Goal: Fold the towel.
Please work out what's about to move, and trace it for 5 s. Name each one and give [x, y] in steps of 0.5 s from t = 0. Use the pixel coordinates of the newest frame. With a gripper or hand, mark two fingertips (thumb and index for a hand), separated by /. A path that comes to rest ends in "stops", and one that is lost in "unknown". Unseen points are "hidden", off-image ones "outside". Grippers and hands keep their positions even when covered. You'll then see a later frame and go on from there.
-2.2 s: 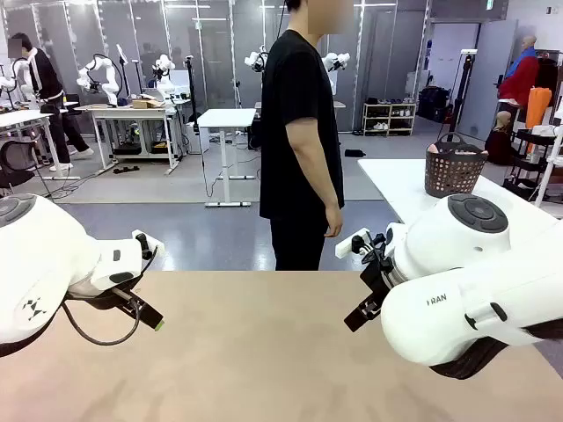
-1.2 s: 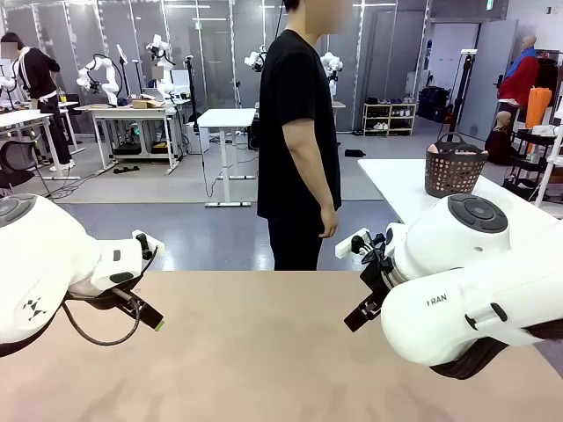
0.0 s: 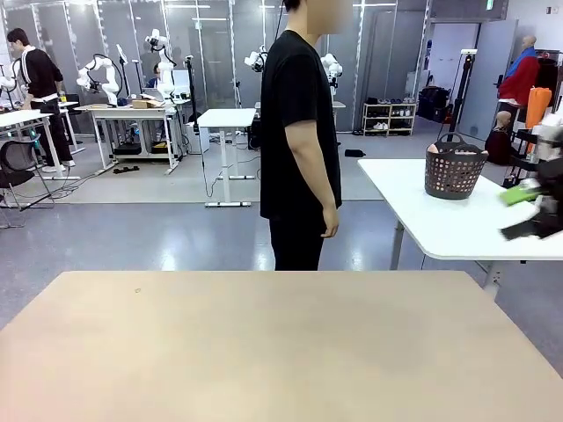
black perforated basket: [454, 169] [454, 169] [454, 169] [454, 169] [454, 169] [450, 172] [441, 179] [431, 220] [435, 259] [446, 269] [446, 269]
pink towel: [453, 169] [453, 169] [453, 169] [453, 169] [453, 169] [450, 172] [441, 179] [429, 218] [431, 254] [439, 270] [441, 257]
hand on the left: [334, 235]/[322, 236] [335, 234]/[323, 236] [333, 234]/[321, 236] [326, 231]/[314, 234] [319, 228]/[307, 232] [305, 231]/[295, 235] [284, 243]/[276, 246] [265, 251]/[259, 256] [321, 232]/[325, 238] [419, 227]/[433, 234] [427, 233]/[439, 238]
hand on the right: outside outside outside outside outside [428, 150]/[421, 164] [413, 155]/[407, 169] [405, 181]/[409, 191] [418, 211]/[426, 213] [433, 220]/[437, 220] [433, 216]/[438, 223]
robot's right gripper: [503, 236]/[502, 202] outside outside stops

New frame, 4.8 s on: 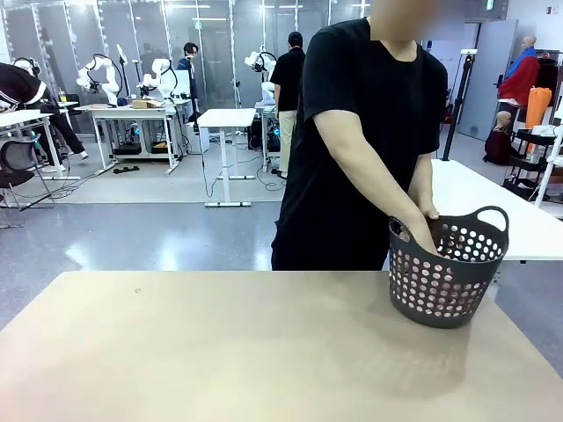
pink towel: [439, 281] [444, 220] [333, 268] [268, 298] [270, 302] [276, 275] [289, 262] [296, 246] [283, 254] [271, 220] [263, 239]
hand on the left: [430, 266]/[441, 273] [422, 185]/[435, 186] [330, 221]/[329, 234] [270, 244]/[261, 262] [258, 246]/[250, 259] [283, 190]/[275, 197] [310, 177]/[315, 193] [299, 180]/[297, 190] [226, 193]/[229, 205] [176, 135]/[183, 153] [157, 158]/[169, 180]
hand on the right: [435, 217]/[437, 223] [431, 215]/[439, 222] [439, 215]/[437, 227] [414, 215]/[408, 229] [341, 215]/[340, 226] [313, 183]/[308, 195] [315, 149]/[306, 156] [343, 134]/[334, 142] [360, 173]/[347, 187] [370, 164]/[353, 177] [366, 170]/[352, 181]

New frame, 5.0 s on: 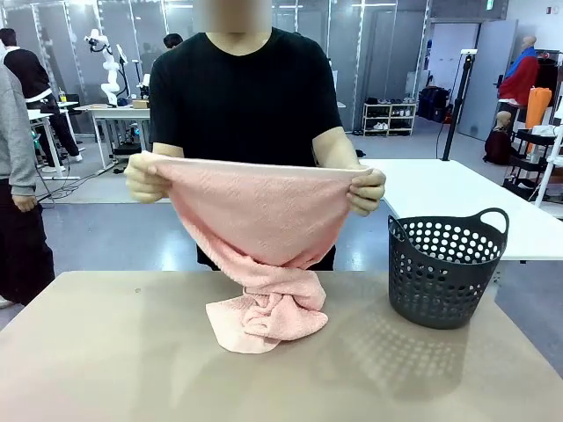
hand on the left: [157, 158]/[169, 180] [148, 156]/[159, 180] [147, 159]/[164, 177] [147, 161]/[167, 176] [147, 165]/[164, 179] [142, 170]/[155, 183] [142, 166]/[151, 179] [143, 158]/[148, 172] [143, 158]/[147, 172] [141, 157]/[145, 171] [139, 155]/[142, 169]
hand on the right: [366, 170]/[352, 181] [362, 169]/[347, 183] [376, 166]/[362, 180] [387, 163]/[374, 176] [392, 161]/[380, 172] [397, 162]/[385, 173] [398, 163]/[387, 175] [404, 161]/[392, 171] [406, 160]/[395, 171] [406, 159]/[394, 169] [404, 156]/[393, 164]
robot's left gripper: outside outside outside outside outside outside outside [31, 118]/[67, 86] [83, 105]/[114, 67] [86, 107]/[116, 71] [150, 141]/[167, 107]
robot's right gripper: outside outside outside outside outside outside [557, 75]/outside [434, 51]/[468, 74] [397, 48]/[420, 80] [394, 45]/[417, 78] [380, 95]/[387, 127]

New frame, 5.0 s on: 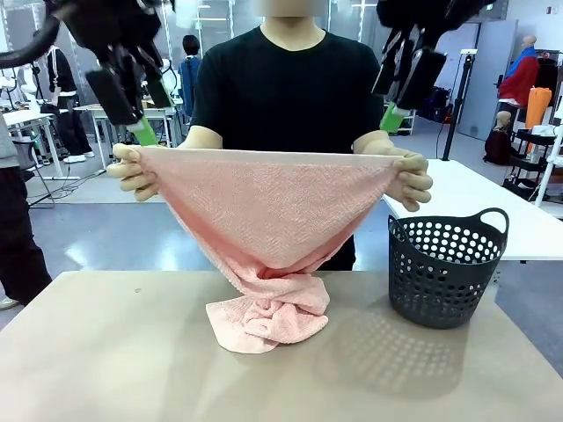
hand on the left: [139, 155]/[142, 169] [136, 154]/[141, 168] [133, 154]/[138, 168] [134, 153]/[140, 167] [152, 195]/[153, 211] [173, 247]/[170, 266] [208, 293]/[198, 310] [244, 290]/[234, 303] [295, 198]/[299, 211] [286, 176]/[295, 186] [239, 192]/[238, 206]
hand on the right: [404, 156]/[393, 164] [402, 151]/[391, 160] [398, 150]/[390, 158] [398, 150]/[388, 158] [382, 177]/[374, 187] [362, 211]/[357, 224] [330, 245]/[325, 257] [306, 257]/[296, 271] [337, 182]/[325, 191] [324, 141]/[305, 153] [334, 158]/[323, 167]
robot's left gripper: [150, 141]/[167, 107] [161, 170]/[175, 138] [172, 189]/[180, 168] [173, 186]/[178, 175] [175, 180]/[175, 180] stops
robot's right gripper: [380, 95]/[387, 127] [365, 132]/[368, 162] [354, 179]/[358, 202] [353, 193]/[354, 198] stops

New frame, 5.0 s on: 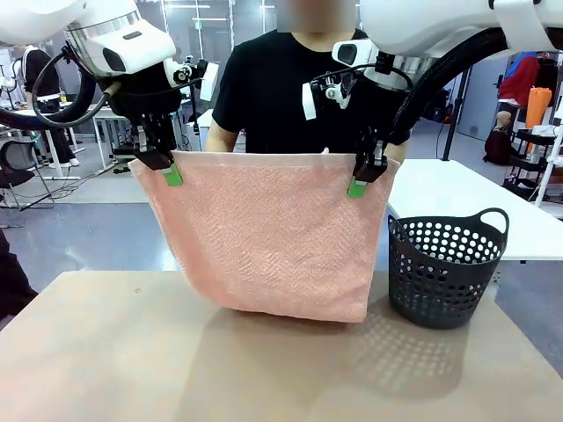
pink towel: [270, 230] [262, 229] [282, 232] [265, 238] stops
hand on the left: [239, 192]/[238, 206] [252, 144]/[244, 161] [216, 177]/[216, 192] [194, 147]/[186, 161] [151, 148]/[146, 161] [133, 144]/[97, 159] [143, 149]/[135, 156] [144, 146]/[144, 159] [146, 145]/[147, 161] [154, 148]/[153, 162] [151, 144]/[156, 160]
hand on the right: [334, 158]/[323, 167] [347, 147]/[330, 152] [357, 147]/[347, 156] [362, 149]/[354, 160] [368, 148]/[365, 161] [384, 146]/[401, 157] [387, 151]/[386, 161] [387, 150]/[384, 161] [387, 152]/[384, 161] [393, 153]/[389, 161] [393, 145]/[383, 157]
robot's left gripper: [177, 183]/[178, 182] [177, 183]/[178, 182] [177, 183]/[178, 182] [177, 183]/[178, 182] [177, 183]/[178, 182] [177, 183]/[178, 182] [178, 183]/[178, 182] [178, 183]/[178, 182] [177, 186]/[179, 178] [170, 184]/[179, 158] [159, 144]/[167, 108]
robot's right gripper: [353, 195]/[353, 195] [353, 195]/[353, 195] [353, 195]/[353, 195] [353, 195]/[353, 195] [353, 195]/[353, 195] [353, 195]/[353, 195] [353, 194]/[353, 195] [353, 194]/[353, 195] [353, 193]/[354, 196] [355, 174]/[359, 200] [366, 124]/[369, 154]

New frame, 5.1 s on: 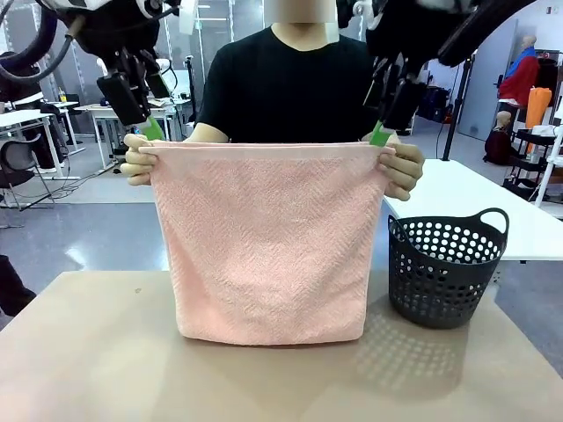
pink towel: [268, 239] [267, 236] [263, 235] [261, 232] [261, 231] [260, 233] [259, 235] [257, 235] [257, 222] [257, 207] [256, 205]
hand on the left: [150, 143]/[157, 159] [144, 137]/[150, 153] [138, 131]/[147, 147] [136, 129]/[144, 145] [134, 131]/[142, 147] [132, 134]/[140, 149] [129, 136]/[137, 152] [156, 215]/[169, 227] [175, 249]/[185, 263] [190, 255]/[196, 271] [195, 215]/[197, 231]
hand on the right: [392, 142]/[381, 156] [393, 139]/[381, 151] [394, 133]/[384, 146] [392, 129]/[381, 143] [390, 128]/[381, 142] [388, 130]/[379, 144] [386, 131]/[376, 145] [362, 215]/[348, 232] [354, 244]/[345, 261] [350, 244]/[347, 260] [351, 208]/[346, 224]
robot's left gripper: [158, 138]/[166, 100] [159, 136]/[169, 97] [162, 148]/[173, 111] [164, 160]/[175, 131] [170, 165]/[172, 162] [168, 166]/[168, 164] stops
robot's right gripper: [371, 111]/[374, 145] [371, 108]/[375, 144] [365, 117]/[370, 152] [354, 134]/[359, 164] [352, 164]/[353, 171] [352, 165]/[353, 167] stops

